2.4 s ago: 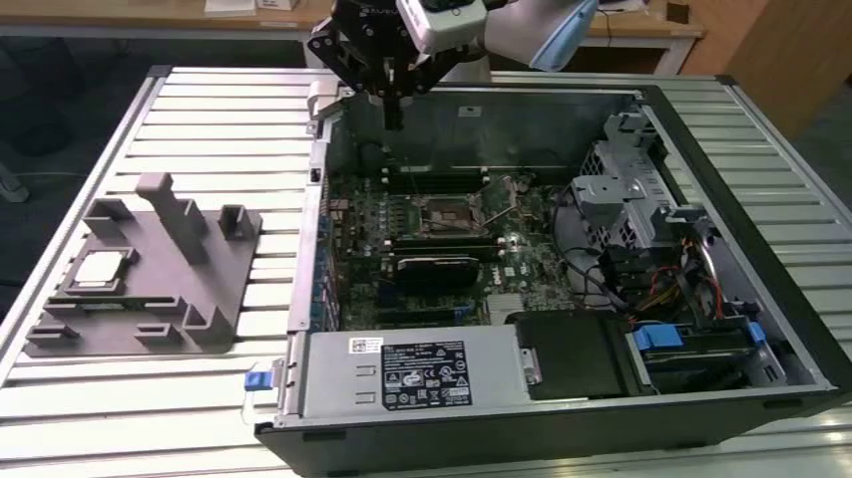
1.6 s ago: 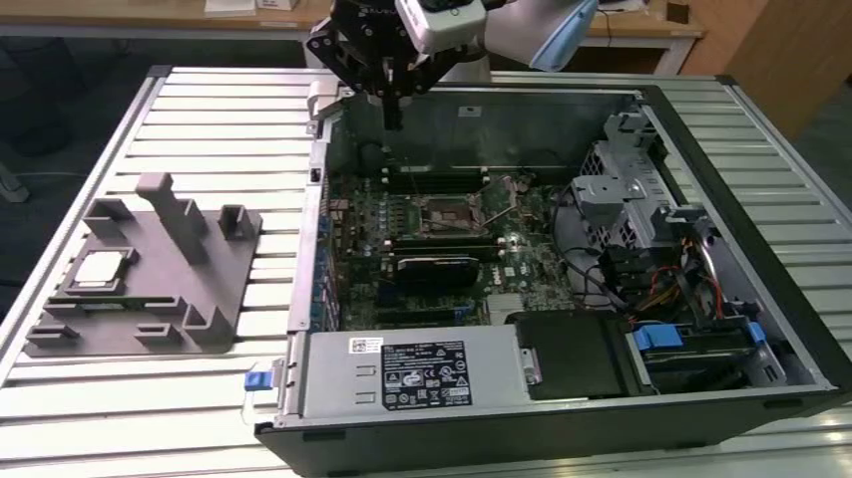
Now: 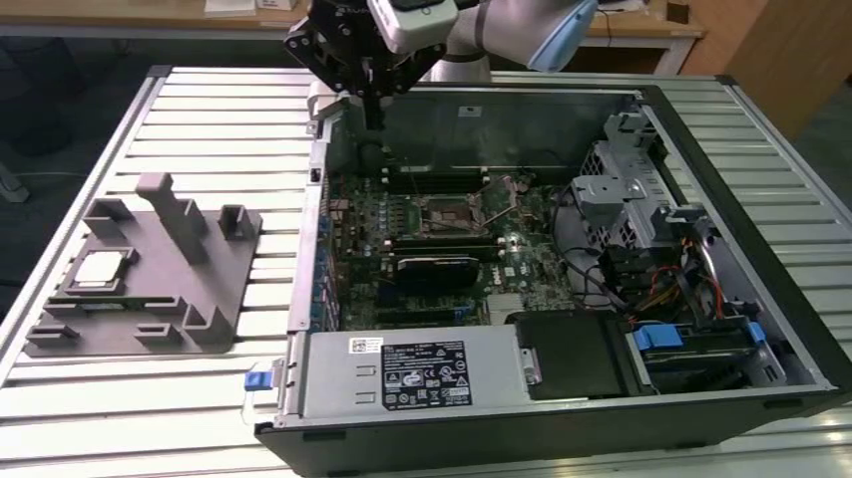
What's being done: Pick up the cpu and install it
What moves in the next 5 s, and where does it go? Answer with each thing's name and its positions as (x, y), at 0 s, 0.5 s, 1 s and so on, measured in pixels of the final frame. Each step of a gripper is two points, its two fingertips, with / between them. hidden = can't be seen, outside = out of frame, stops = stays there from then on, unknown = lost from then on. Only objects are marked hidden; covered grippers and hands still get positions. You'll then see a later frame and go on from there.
gripper: (374, 125)/(373, 125) (367, 125)/(367, 125) (360, 125)/(359, 125) (351, 125)/(350, 125) (340, 125)/(340, 125) (329, 125)/(328, 125) (317, 125)/(317, 125) (306, 125)/(305, 125) (294, 125)/(294, 125) (283, 125)/(282, 125) (269, 125)/(269, 125)

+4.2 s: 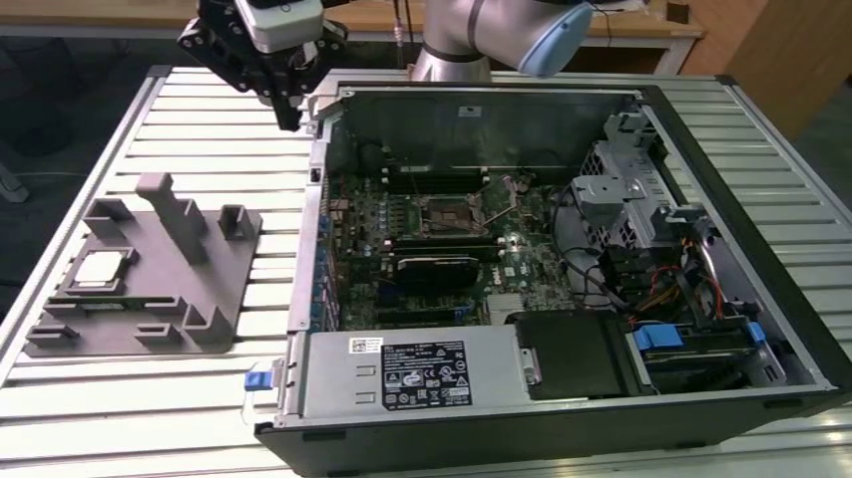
gripper: (290, 125)/(289, 125) (278, 125)/(277, 125) (264, 125)/(263, 125) (251, 125)/(250, 125) (236, 125)/(236, 125) (222, 125)/(221, 125) (209, 125)/(209, 125) (196, 125)/(195, 125) (183, 125)/(183, 125) (170, 125)/(170, 125) (156, 125)/(156, 125)

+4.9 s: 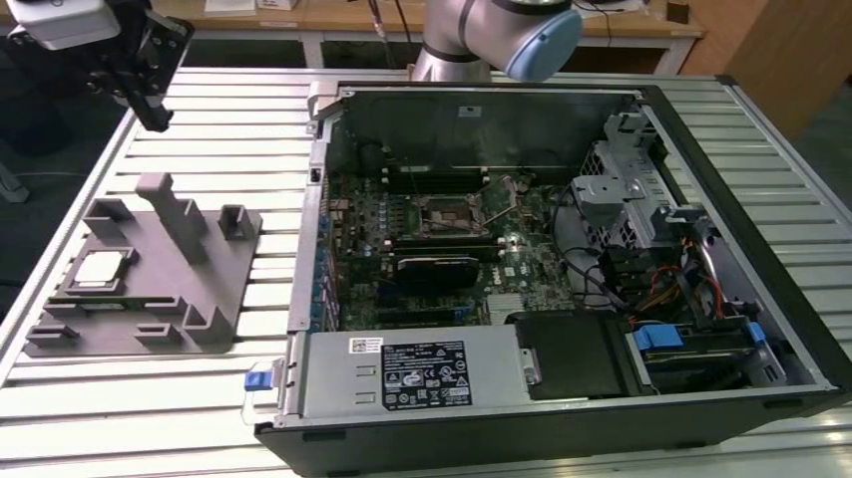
gripper: (159, 125)/(158, 125) (145, 125)/(144, 125) (131, 125)/(130, 125) (120, 125)/(119, 125) (113, 129)/(112, 129) (109, 135)/(108, 135) (104, 142)/(103, 142) (96, 147)/(95, 147) (88, 153)/(88, 153) (81, 160)/(80, 160) (76, 167)/(76, 167)

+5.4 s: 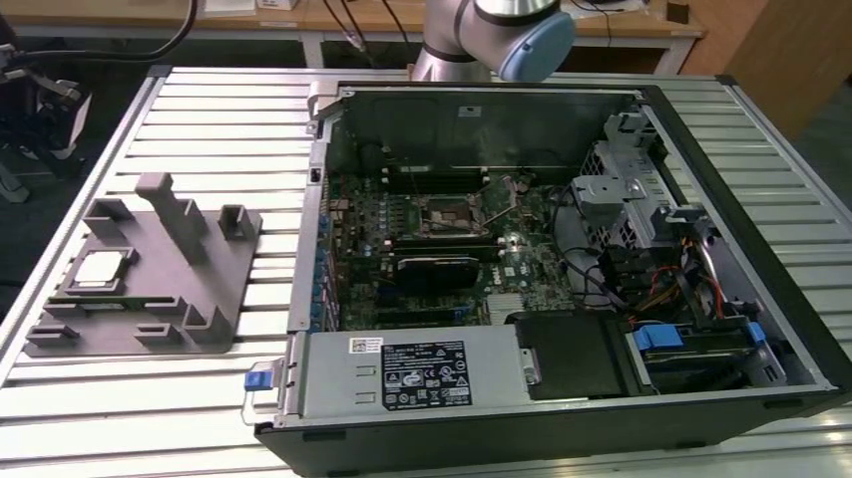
gripper: (74, 173)/(73, 173) (72, 180)/(72, 180) (74, 187)/(73, 187) (76, 193)/(76, 193) (76, 198)/(75, 198) (75, 200)/(75, 200) (75, 201)/(75, 201) (75, 201)/(75, 201) (76, 205)/(76, 205) (77, 209)/(76, 209) (78, 214)/(77, 214)

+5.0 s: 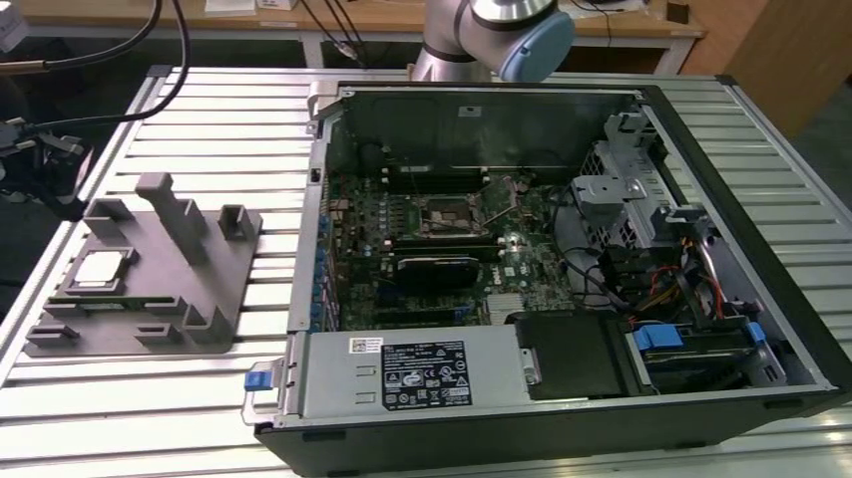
gripper: (78, 214)/(77, 214) (78, 219)/(77, 219) (78, 224)/(78, 224) (79, 230)/(79, 230) (79, 234)/(79, 234) (78, 238)/(77, 238) (79, 241)/(78, 241) (82, 246)/(82, 246) (86, 250)/(85, 250) (90, 254)/(89, 254) (92, 258)/(91, 258)

